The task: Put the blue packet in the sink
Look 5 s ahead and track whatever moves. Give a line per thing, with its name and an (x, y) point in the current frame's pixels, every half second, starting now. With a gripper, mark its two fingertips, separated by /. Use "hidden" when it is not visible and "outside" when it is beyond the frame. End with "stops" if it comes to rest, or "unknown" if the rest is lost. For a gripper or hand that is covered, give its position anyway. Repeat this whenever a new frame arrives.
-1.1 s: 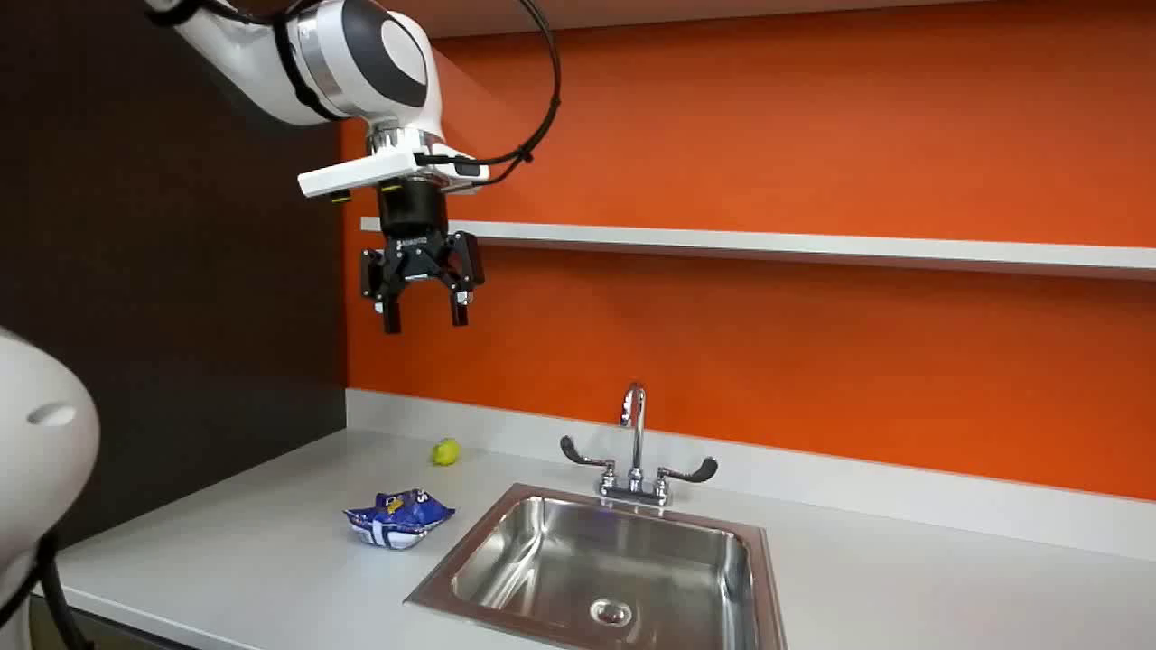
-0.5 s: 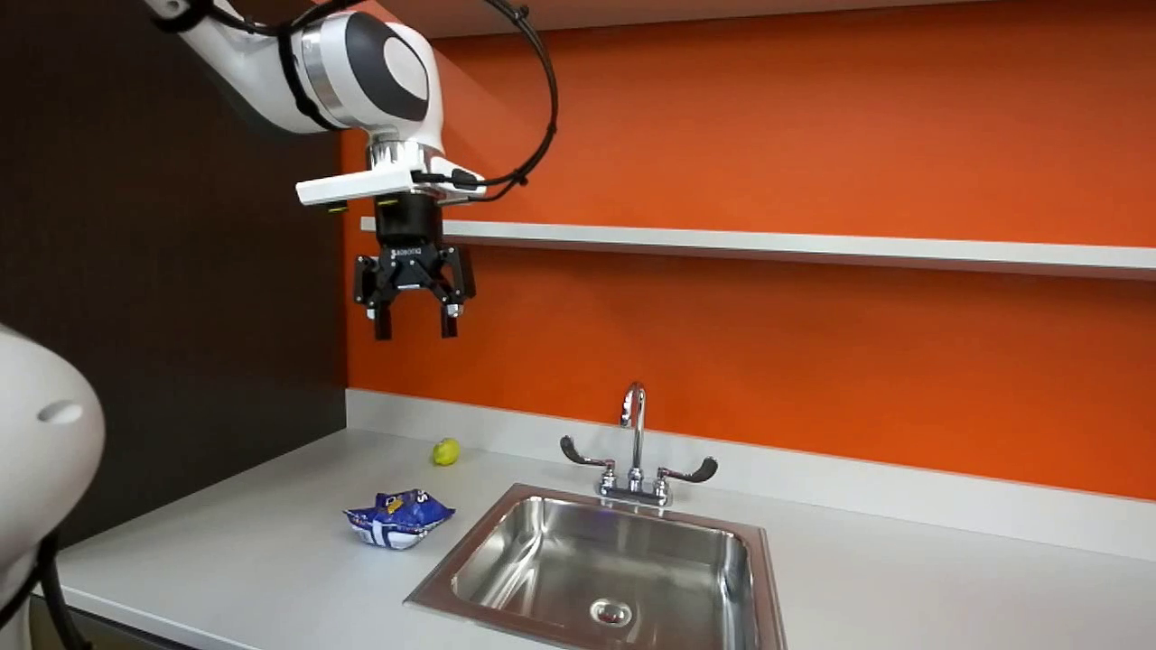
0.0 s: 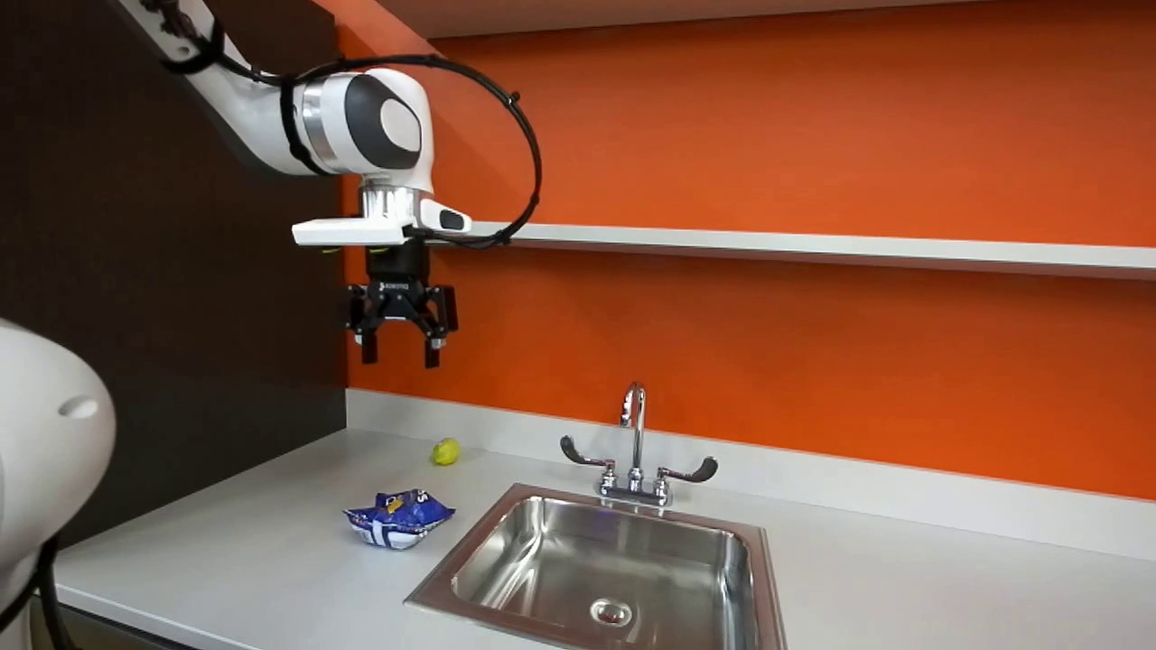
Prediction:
blue snack packet: (399, 518) (399, 518) (399, 518) (399, 518) (399, 518) (399, 518) (399, 519) (403, 521) (413, 521) (423, 509) (446, 480)
gripper: (434, 366)/(374, 364) (425, 401)/(368, 398) (429, 437)/(375, 432) (439, 461)/(388, 456) (443, 486)/(393, 480) (443, 499)/(394, 494) (441, 507)/(391, 502) (431, 515)/(401, 512) (420, 512)/(419, 511) (429, 499)/(428, 499) (448, 466)/(448, 466)

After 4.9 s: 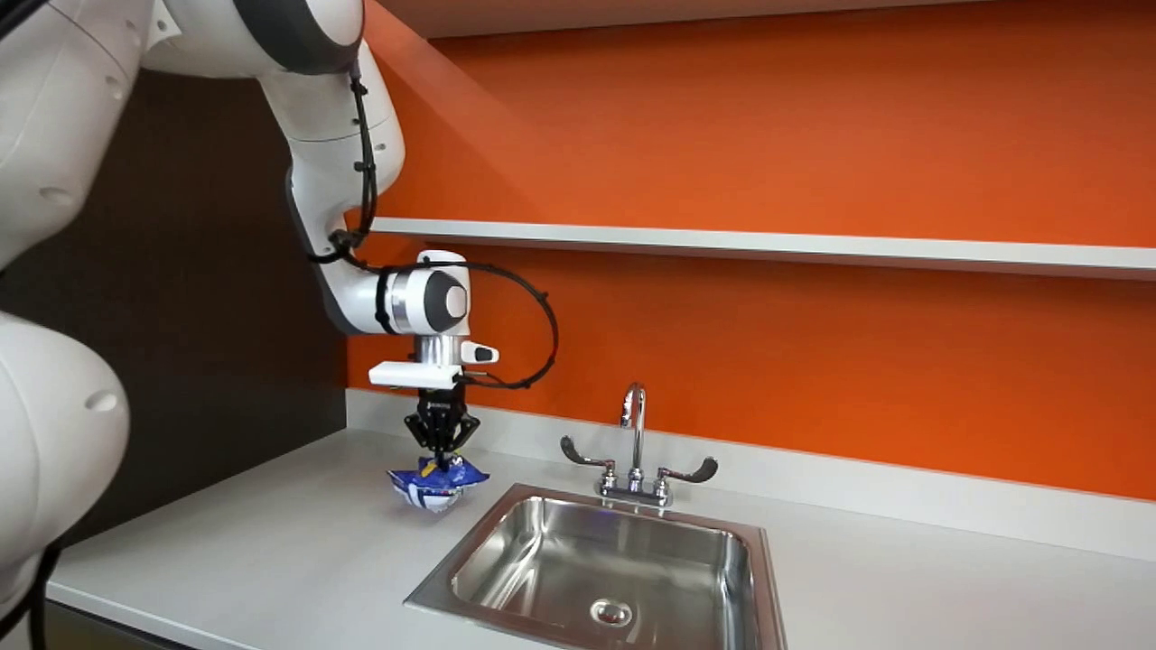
blue snack packet: (437, 482) (469, 474) (524, 484) (538, 526) (553, 569) (555, 586) (557, 603) stops
gripper: (443, 472)/(443, 472) (473, 463)/(473, 463) (528, 475)/(528, 475) (552, 511)/(552, 511) (558, 557)/(557, 557) (560, 587)/(560, 587) (561, 603)/(554, 601) (575, 592)/(541, 580) (565, 560)/(518, 546) (526, 538)/(477, 526) (479, 522)/(423, 514)

